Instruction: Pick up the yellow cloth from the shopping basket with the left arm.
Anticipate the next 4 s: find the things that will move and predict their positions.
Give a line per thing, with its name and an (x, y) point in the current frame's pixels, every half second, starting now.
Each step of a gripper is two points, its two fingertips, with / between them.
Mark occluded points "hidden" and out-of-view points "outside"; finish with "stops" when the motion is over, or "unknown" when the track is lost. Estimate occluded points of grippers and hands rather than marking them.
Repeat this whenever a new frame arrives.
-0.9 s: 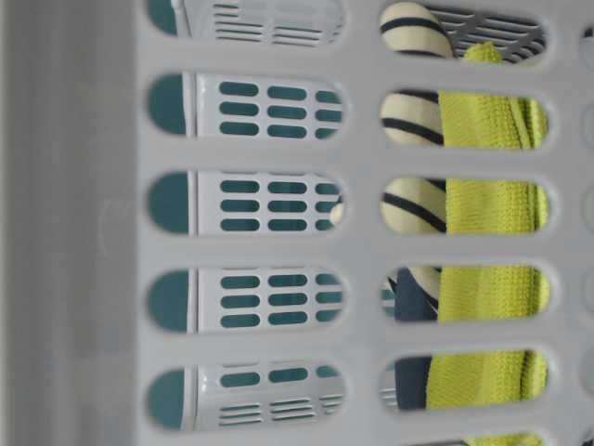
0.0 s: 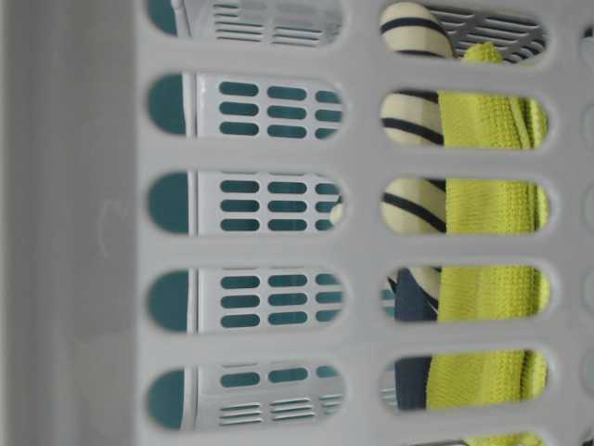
black robot gripper: outside (263, 251)/(259, 224) (326, 256)/(319, 231) (430, 265)/(419, 243) (533, 273)/(519, 254) outside outside outside outside

